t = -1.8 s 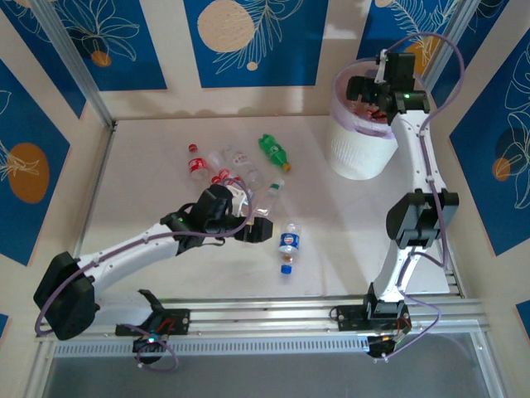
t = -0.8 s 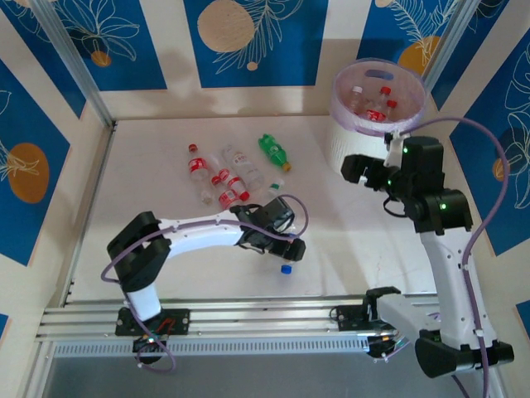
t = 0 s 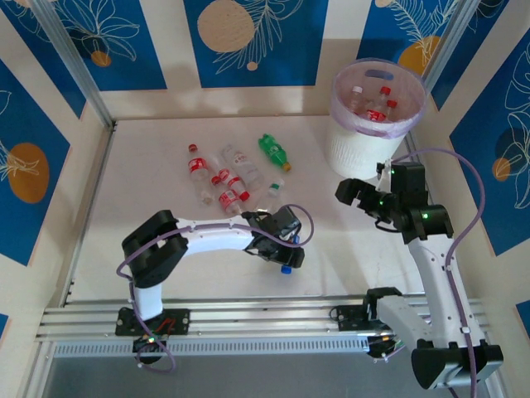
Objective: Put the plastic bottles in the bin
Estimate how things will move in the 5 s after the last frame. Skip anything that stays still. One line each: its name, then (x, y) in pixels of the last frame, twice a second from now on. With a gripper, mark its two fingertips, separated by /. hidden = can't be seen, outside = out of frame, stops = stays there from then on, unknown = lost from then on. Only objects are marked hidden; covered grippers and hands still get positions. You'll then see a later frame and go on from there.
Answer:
blue-label Pepsi bottle: (289, 247) (291, 245) (286, 230) (289, 221) (298, 204) (309, 185) (341, 139) (383, 103) (400, 96) (399, 104) hidden
robot's left gripper: (277, 256)/(297, 262) (282, 254)/(297, 260) (279, 235)/(291, 241) (283, 229)/(293, 233) (284, 228)/(294, 231) (274, 228)/(290, 235) (248, 225)/(269, 231) (243, 221)/(265, 225) (238, 226)/(261, 229) stops
robot's right gripper: (342, 191)/(369, 202) (345, 187)/(370, 200) (327, 197)/(346, 208) (293, 203)/(307, 213) (286, 201)/(293, 206) (297, 185)/(306, 188) (339, 125)/(354, 126) (396, 71)/(415, 74) (416, 83)/(433, 87) (406, 90)/(423, 94) (399, 88)/(425, 94)

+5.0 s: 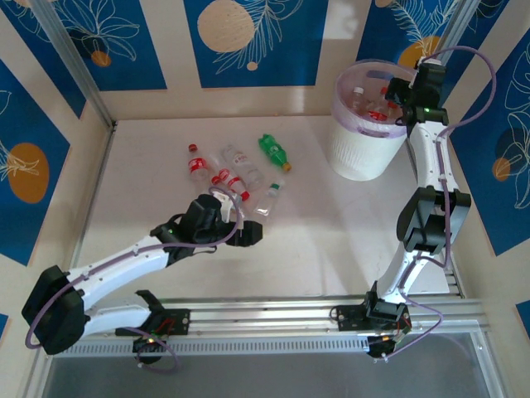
clear bottle with green band and white cap: (267, 201) (267, 201) (267, 201) (267, 201) (267, 201) (267, 201) (271, 194) (276, 193) (279, 194) (288, 171) (302, 133)
robot's left gripper: (238, 227)/(261, 230) (233, 225)/(258, 229) (241, 206)/(267, 214) (250, 198)/(276, 211) (254, 207)/(276, 219) (258, 209)/(272, 217) (260, 201)/(274, 207) (261, 212)/(274, 219) (264, 209)/(276, 217) (260, 206)/(281, 219) (248, 211)/(270, 223)
robot's right gripper: (398, 88)/(425, 94) (394, 88)/(428, 95) (383, 107)/(419, 116) (353, 164)/(380, 175) (352, 180)/(378, 193) (357, 183)/(381, 196) (327, 180)/(347, 191) (281, 174)/(296, 181) (272, 179)/(279, 182) (274, 176)/(282, 179) (301, 116)/(313, 114)

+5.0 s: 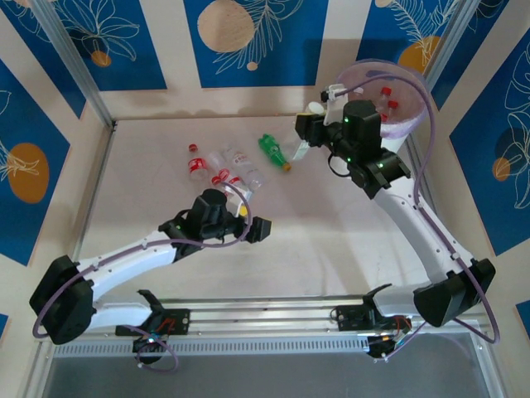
clear bottle with green band and white cap: (302, 133) (355, 85) (369, 80) hidden hidden hidden hidden (360, 108) stops
robot's left gripper: (248, 211)/(270, 222) (248, 214)/(270, 223) (245, 215)/(268, 225) (244, 219)/(267, 228) (243, 221)/(266, 229) (243, 221)/(266, 229) (242, 222)/(266, 230) (218, 221)/(246, 220) (218, 225)/(244, 213) (224, 234)/(247, 224) (225, 233)/(243, 226)
robot's right gripper: (300, 116)/(312, 115) (352, 68)/(366, 68) (369, 60)/(382, 61) (362, 82)/(374, 82) (359, 97)/(370, 98) (348, 105)/(369, 109) (350, 96)/(378, 101) (366, 73)/(401, 78) (347, 128)/(380, 132) (334, 158)/(364, 164) (331, 164)/(360, 170)

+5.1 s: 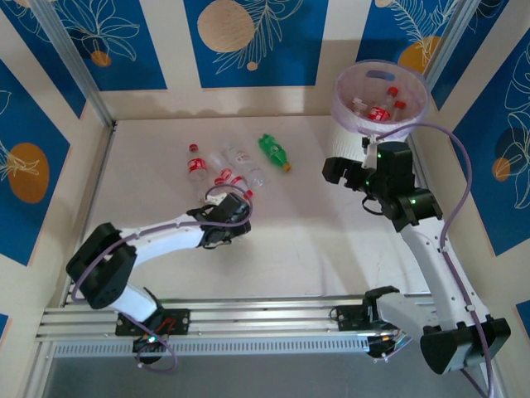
large red-label cola bottle: (233, 208) (241, 219) (249, 230) (253, 242) (251, 252) (251, 250) (250, 251) (245, 252) (253, 237) (263, 222) (266, 220)
robot's left gripper: (225, 230)/(242, 224) (229, 215)/(247, 214) (237, 208)/(254, 210) (242, 212)/(257, 215) (234, 224)/(261, 234) (246, 251)/(271, 266) (239, 248)/(265, 264) (225, 263)/(244, 272) (242, 246)/(256, 252) (251, 239)/(264, 245) (250, 233)/(269, 244)
robot's right gripper: (329, 165)/(358, 170) (286, 178)/(310, 180) (263, 181)/(284, 183) (249, 179)/(267, 182) (278, 161)/(299, 167) (292, 193)/(315, 199) (297, 195)/(320, 202) (296, 199)/(320, 206) (284, 212)/(305, 220) (270, 206)/(285, 213) (272, 197)/(278, 200)

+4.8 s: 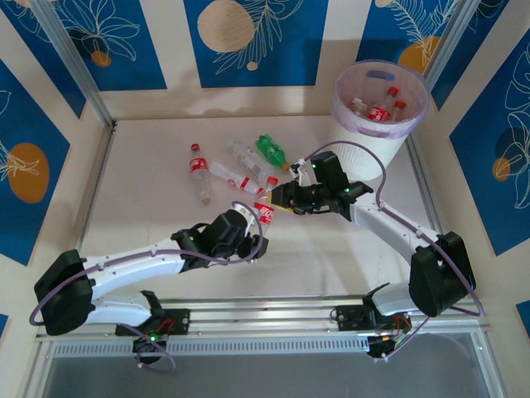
large red-label cola bottle: (262, 221) (273, 220) (295, 223) (299, 224) (304, 230) (317, 178) (344, 110) (371, 71) (366, 84) (362, 94) (363, 95)
robot's left gripper: (251, 236)/(265, 243) (251, 228)/(274, 240) (229, 226)/(253, 230) (218, 228)/(241, 229) (219, 229)/(242, 230) (218, 228)/(242, 227) (221, 220)/(244, 217) (212, 217)/(235, 213) (206, 216)/(230, 211) (192, 191)/(220, 184) (190, 190)/(216, 183)
robot's right gripper: (269, 201)/(277, 204) (278, 187)/(283, 189) (276, 204)/(299, 205) (282, 210)/(309, 206) (296, 228)/(318, 223) (296, 185)/(313, 183) (355, 75)/(375, 74) (367, 60)/(383, 60) (356, 91)/(377, 92) (355, 89)/(388, 90) (349, 108)/(385, 107)

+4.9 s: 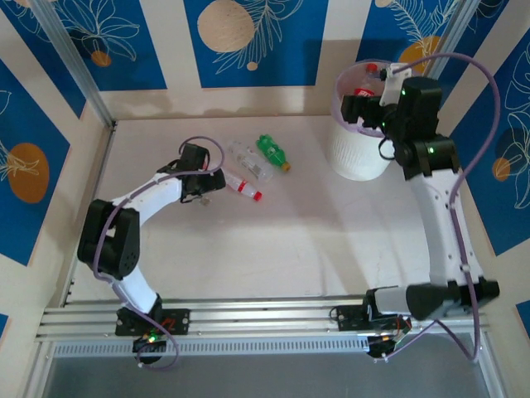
red-label cola bottle: (200, 174) (200, 174) (200, 174) (199, 166) (235, 167) (253, 166) (276, 149) (318, 112) (359, 75) (384, 60) (382, 79)
robot's left gripper: (190, 188)/(217, 181) (190, 195)/(213, 190) (195, 194)/(210, 191) (192, 189)/(208, 187) (230, 196)/(243, 198) (249, 198)/(260, 201) (250, 195)/(262, 198) (239, 189)/(259, 194) (224, 195)/(247, 198) (224, 198)/(247, 200) (203, 206)/(230, 199)
robot's right gripper: (352, 99)/(388, 98) (331, 134)/(364, 133) (334, 153)/(366, 152) (311, 159)/(339, 157) (261, 166)/(286, 166) (252, 156)/(270, 160) (257, 153)/(270, 155) (269, 132)/(281, 133) (352, 51)/(371, 51) (389, 68)/(410, 66) (393, 89)/(412, 91)

